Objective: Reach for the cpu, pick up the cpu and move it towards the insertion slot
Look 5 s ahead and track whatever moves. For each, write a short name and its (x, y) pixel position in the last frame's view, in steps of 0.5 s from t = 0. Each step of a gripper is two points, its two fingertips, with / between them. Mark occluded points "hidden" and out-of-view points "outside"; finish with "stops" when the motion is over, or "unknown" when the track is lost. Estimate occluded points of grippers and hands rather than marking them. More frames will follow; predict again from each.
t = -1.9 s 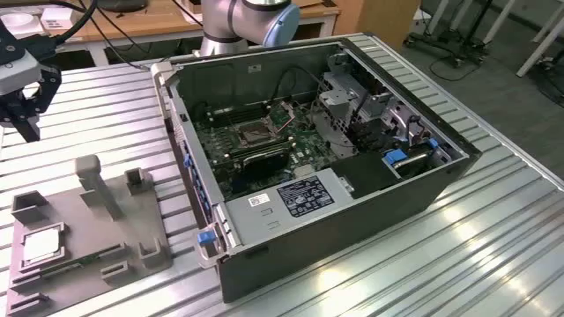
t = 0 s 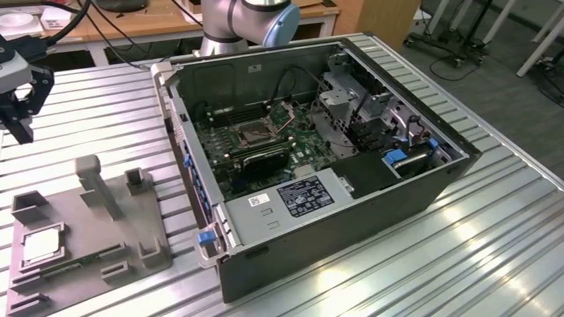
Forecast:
black robot gripper: (24, 143)/(28, 142) (18, 148)/(22, 147) (11, 154)/(16, 152) (12, 161)/(15, 160) (19, 163)/(22, 161) (27, 164)/(30, 162) (26, 168)/(29, 166) (23, 173)/(26, 170) (21, 175)/(24, 172) (23, 175)/(26, 172) (26, 177)/(29, 175)

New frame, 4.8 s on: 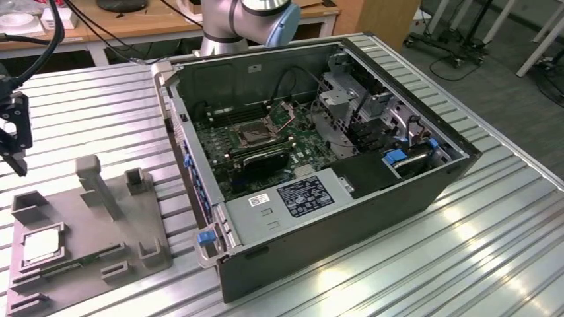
black robot gripper: (25, 174)/(28, 172) (27, 182)/(30, 179) (29, 186)/(32, 183) (31, 186)/(34, 183) (32, 186)/(36, 183) (34, 187)/(37, 184) (35, 188)/(39, 185) stops

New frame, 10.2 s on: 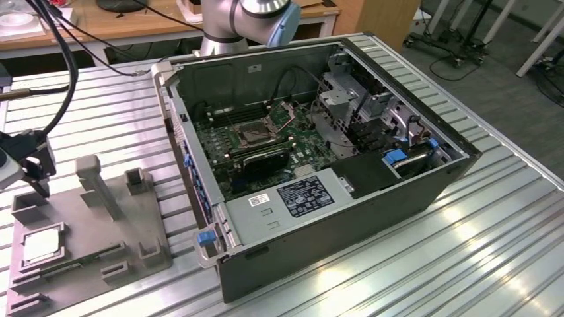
black robot gripper: (45, 198)/(48, 195) (45, 198)/(48, 195) (44, 198)/(47, 196) (42, 199)/(46, 196) (41, 200)/(44, 197) (40, 200)/(43, 197) (41, 201)/(45, 199) (46, 205)/(49, 202) (49, 209)/(52, 206) (51, 213)/(55, 210) (54, 217)/(58, 215)

